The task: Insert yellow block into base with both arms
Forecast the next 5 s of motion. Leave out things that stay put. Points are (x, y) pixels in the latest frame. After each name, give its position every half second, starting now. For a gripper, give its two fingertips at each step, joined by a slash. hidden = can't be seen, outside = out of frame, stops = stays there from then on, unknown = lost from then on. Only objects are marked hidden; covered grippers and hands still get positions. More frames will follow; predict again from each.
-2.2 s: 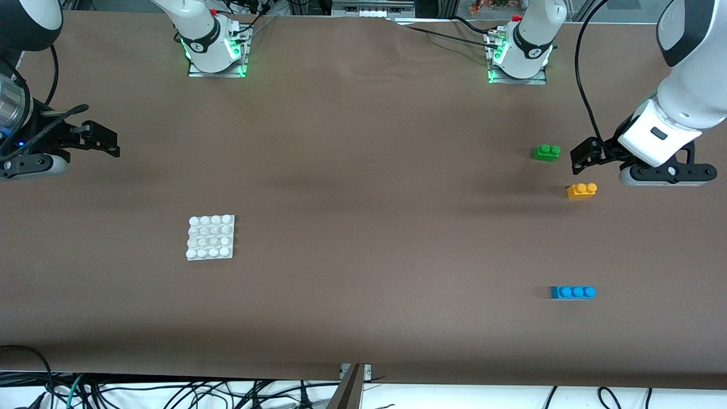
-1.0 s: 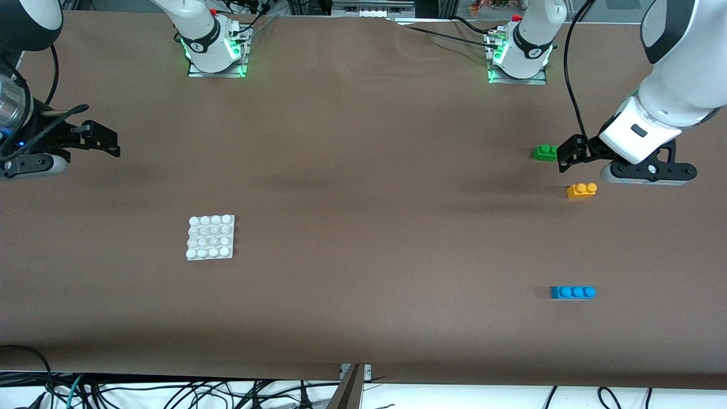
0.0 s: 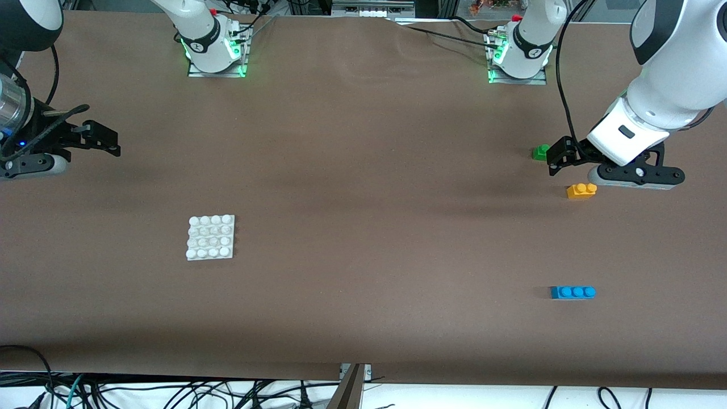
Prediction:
robot's right gripper: (72, 157)/(117, 152) (73, 157)/(117, 152) (74, 157)/(119, 152) (86, 168)/(128, 164) (126, 203)/(161, 200) (156, 222)/(187, 221) (166, 231)/(195, 231) (178, 239)/(206, 239) (179, 241)/(207, 241) (181, 242)/(208, 242) (186, 243)/(206, 243)

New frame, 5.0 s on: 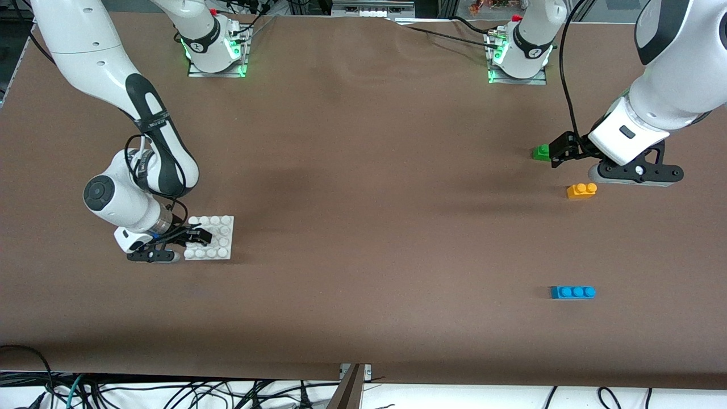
white studded base: (209, 237) (213, 237) (233, 237) (261, 235) (286, 234) (310, 233) (341, 233) (366, 226) (381, 223) (392, 220) (397, 217)
robot's right gripper: (186, 243)/(206, 243) (187, 243)/(207, 243) (209, 243)/(230, 242) (241, 239)/(261, 240) (261, 236)/(280, 240) (287, 233)/(306, 238) (321, 231)/(339, 236) (346, 226)/(365, 230) (361, 222)/(380, 226) (372, 219)/(391, 223) (376, 217)/(397, 219)

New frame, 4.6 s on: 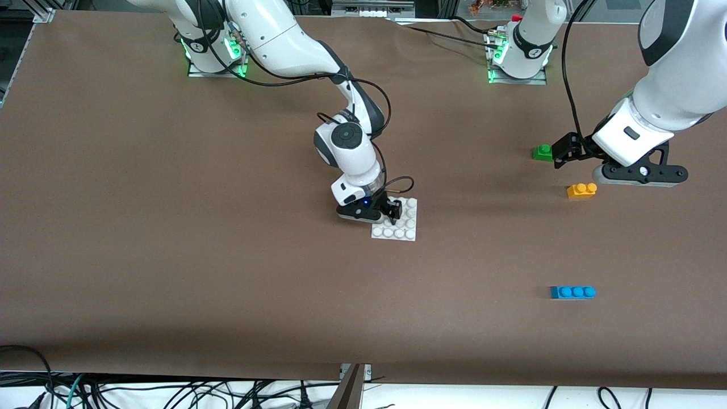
robot's left gripper: (557, 168)/(602, 171) (557, 168)/(602, 171) (557, 168)/(602, 171) (557, 168)/(603, 171) (558, 168)/(603, 171) (574, 176)/(619, 177) (601, 189)/(643, 191) (601, 194)/(638, 196) (585, 194)/(618, 196) (575, 203)/(604, 204) (569, 201)/(597, 203)
robot's right gripper: (374, 218)/(393, 222) (375, 217)/(396, 220) (356, 225)/(386, 233) (224, 212)/(261, 220) (102, 147)/(143, 149) (98, 149)/(140, 151) (88, 150)/(133, 152) (85, 150)/(130, 153) (77, 152)/(122, 155) stops

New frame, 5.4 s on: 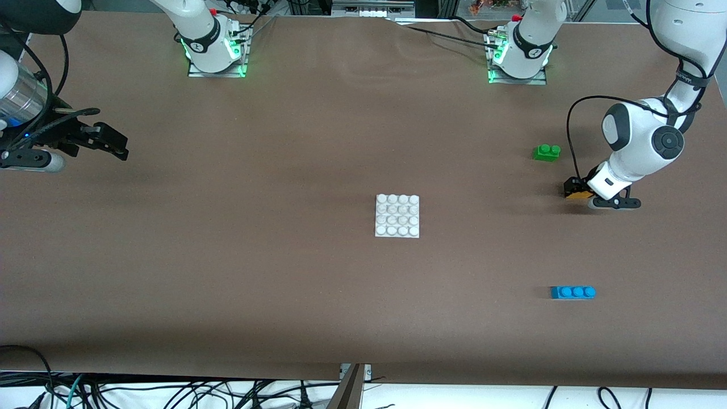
robot's left gripper: (571, 201)/(592, 202) (580, 197)/(602, 199) (579, 196)/(604, 200) (500, 190)/(526, 196) (426, 190)/(450, 195) (390, 202)/(412, 205) (386, 208)/(408, 211) stops

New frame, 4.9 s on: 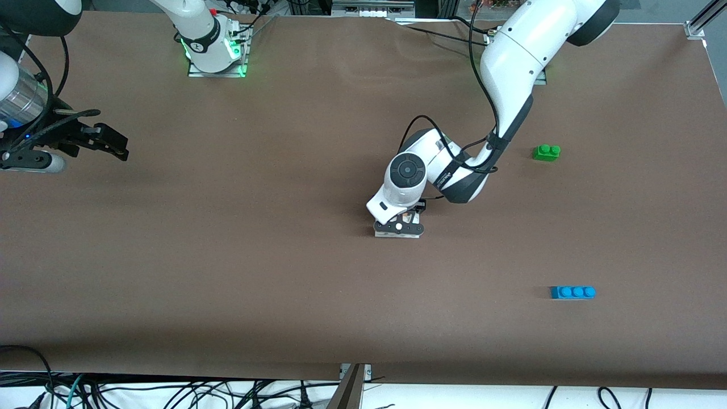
robot's left gripper: (385, 212)/(406, 214) (385, 213)/(406, 214) (385, 213)/(406, 213) (386, 211)/(407, 212) (386, 211)/(408, 212) (382, 210)/(411, 212) (390, 197)/(424, 197) (451, 185)/(492, 185) (559, 176)/(608, 179) (572, 171)/(619, 174) (571, 165)/(617, 168)

